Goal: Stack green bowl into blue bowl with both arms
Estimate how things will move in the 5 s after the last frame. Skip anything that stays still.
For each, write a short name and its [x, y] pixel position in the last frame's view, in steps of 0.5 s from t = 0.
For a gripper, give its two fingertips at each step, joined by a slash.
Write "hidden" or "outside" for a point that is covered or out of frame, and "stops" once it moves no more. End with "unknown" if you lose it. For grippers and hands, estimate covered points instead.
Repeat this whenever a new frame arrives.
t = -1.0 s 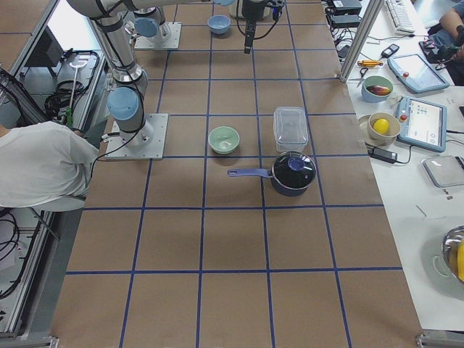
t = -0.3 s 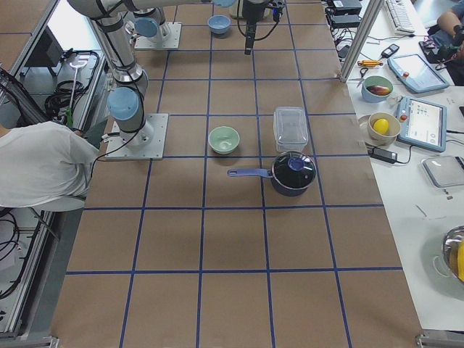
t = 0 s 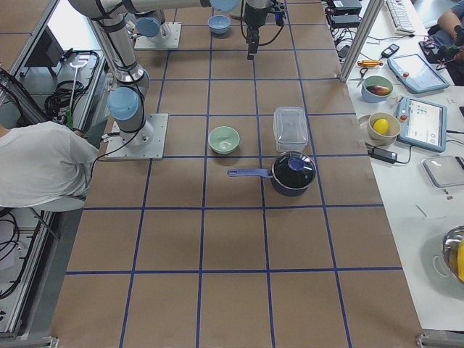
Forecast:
green bowl: [224, 140] [224, 140] [224, 140] [224, 140] [225, 140] [229, 136] [238, 123] [247, 105] [256, 87] [262, 76] [264, 70]
blue bowl: [219, 25] [219, 25] [219, 25] [219, 24] [223, 24] [233, 32] [240, 41] hidden hidden hidden hidden
left gripper: outside outside [223, 30]/[223, 26] [221, 32]/[222, 29] [224, 32]/[225, 29] [235, 38]/[235, 36] [243, 47]/[243, 45] outside outside outside outside
right gripper: [250, 60]/[251, 56] [246, 97]/[249, 93] [239, 136]/[242, 131] [229, 152]/[231, 147] [226, 154]/[227, 150] [228, 150]/[228, 147] [236, 137]/[236, 134] [245, 119]/[245, 116] [254, 101]/[254, 98] [259, 88]/[260, 86] [262, 81]/[262, 78]

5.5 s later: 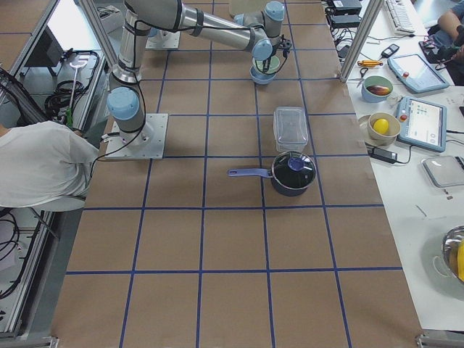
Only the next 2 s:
right gripper: [265, 72]/[265, 70] [266, 73]/[267, 69] [266, 69]/[267, 65] [260, 55]/[261, 51] [257, 56]/[257, 51]

